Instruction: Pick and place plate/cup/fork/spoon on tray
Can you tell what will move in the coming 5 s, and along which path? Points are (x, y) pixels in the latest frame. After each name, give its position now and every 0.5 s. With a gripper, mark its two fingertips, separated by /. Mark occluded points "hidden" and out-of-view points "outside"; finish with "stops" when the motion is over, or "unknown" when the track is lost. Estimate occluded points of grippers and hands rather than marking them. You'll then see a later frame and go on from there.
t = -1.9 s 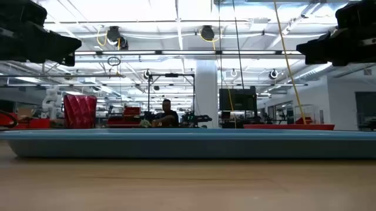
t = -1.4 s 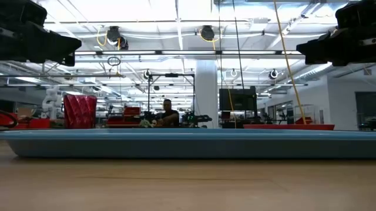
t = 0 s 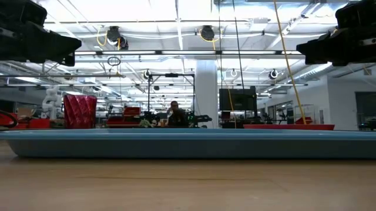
robot's left gripper: (79, 43)/(77, 42) (79, 43)/(77, 42) (79, 43)/(77, 42) (79, 43)/(77, 42) (79, 43)/(77, 42) (80, 35)/(77, 33) outside outside outside outside outside
robot's right gripper: (301, 54)/(301, 54) (301, 53)/(301, 53) (301, 53)/(301, 53) (301, 54)/(301, 54) (301, 53)/(301, 53) (301, 53)/(301, 53) (301, 53)/(301, 53) (301, 53)/(301, 53) (300, 36)/(300, 36) outside (262, 22)/(262, 22)

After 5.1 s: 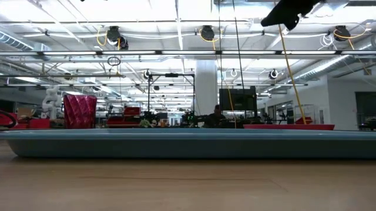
pink textured cup: (80, 114) (80, 114) (80, 114) (80, 114) (81, 114) (87, 113) (90, 106) (114, 83) (127, 68) (126, 72) (121, 92)
robot's left gripper: outside (100, 42)/(100, 42) (87, 74)/(88, 76) (88, 94)/(93, 98) (89, 103)/(92, 105) (92, 103)/(92, 103) (89, 97)/(89, 97) (119, 66)/(119, 66) (118, 51)/(117, 51) (113, 57)/(113, 57) (111, 77)/(111, 77)

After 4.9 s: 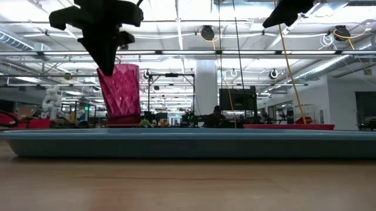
pink textured cup: (120, 92) (128, 92) (128, 113) stops
robot's left gripper: (110, 77)/(109, 77) (118, 77)/(117, 77) (118, 96)/(117, 96) (120, 99)/(118, 99) (119, 98)/(114, 100) (129, 71)/(123, 72) (145, 57)/(142, 56) (158, 26)/(158, 23) (151, 29)/(151, 28) stops
robot's right gripper: (264, 24)/(264, 24) (263, 23)/(263, 23) (263, 23)/(263, 23) (263, 23)/(263, 23) (263, 23)/(263, 23) (263, 23)/(263, 23) (263, 39)/(263, 39) (277, 74)/(277, 74) (285, 100)/(284, 98) (292, 112)/(290, 108) (296, 121)/(294, 118)

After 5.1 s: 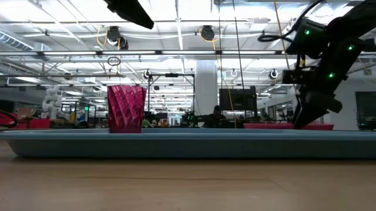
pink plate: (288, 128) (287, 127) (288, 129) (288, 129) (291, 125) (279, 118) (262, 102) (248, 80) (231, 78) (212, 88) (200, 105)
robot's left gripper: (153, 27)/(153, 26) (156, 24)/(156, 21) (156, 24)/(156, 21) (156, 24)/(157, 21) (156, 24)/(157, 21) (157, 22)/(158, 20) (157, 22)/(158, 20) (157, 23)/(158, 20) (156, 23)/(158, 18) stops
robot's right gripper: (296, 124)/(294, 120) (294, 126)/(292, 121) (293, 126)/(291, 120) (297, 127)/(296, 124) (295, 126)/(295, 125) (280, 112)/(280, 112) (264, 91)/(264, 91) (257, 64)/(257, 64) (251, 63)/(251, 63) (232, 71)/(232, 71) (230, 93)/(230, 93)

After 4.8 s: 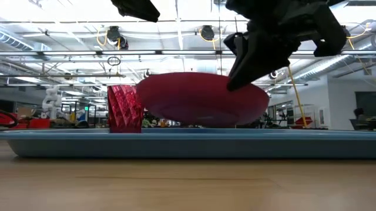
pink plate: (202, 100) (197, 113) (188, 121) (182, 129) stops
robot's left gripper: (158, 21)/(159, 17) (159, 24)/(161, 20) (162, 22)/(164, 18) (162, 22)/(164, 18) (162, 20)/(165, 15) (116, 1)/outside (13, 74)/outside outside outside outside outside
robot's right gripper: (231, 85)/(231, 85) (231, 101)/(231, 101) (224, 109)/(224, 109) (221, 105)/(218, 105) (226, 60)/(224, 61) (244, 42)/(242, 43) (239, 39)/(237, 40) (237, 41)/(235, 42) (237, 42)/(235, 42) (236, 41)/(234, 42) (223, 27)/(222, 28)

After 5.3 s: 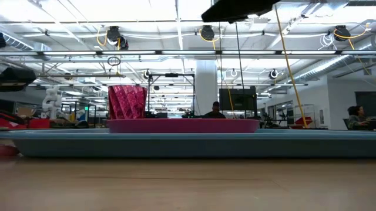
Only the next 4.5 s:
utensil with red handle: (7, 151) (4, 152) (4, 152) (4, 152) hidden hidden hidden (16, 60) (72, 81) (110, 60)
robot's left gripper: outside outside outside outside outside outside outside outside (60, 89)/(56, 90) (102, 65)/(100, 66)
robot's right gripper: (207, 17)/(206, 18) (201, 18)/(201, 19) (201, 18)/(201, 19) (203, 21)/(202, 22) (203, 21)/(202, 22) (203, 21)/(202, 22) (203, 21)/(202, 22) (170, 24)/(172, 25) (131, 16)/(139, 23) (142, 50)/(150, 54)

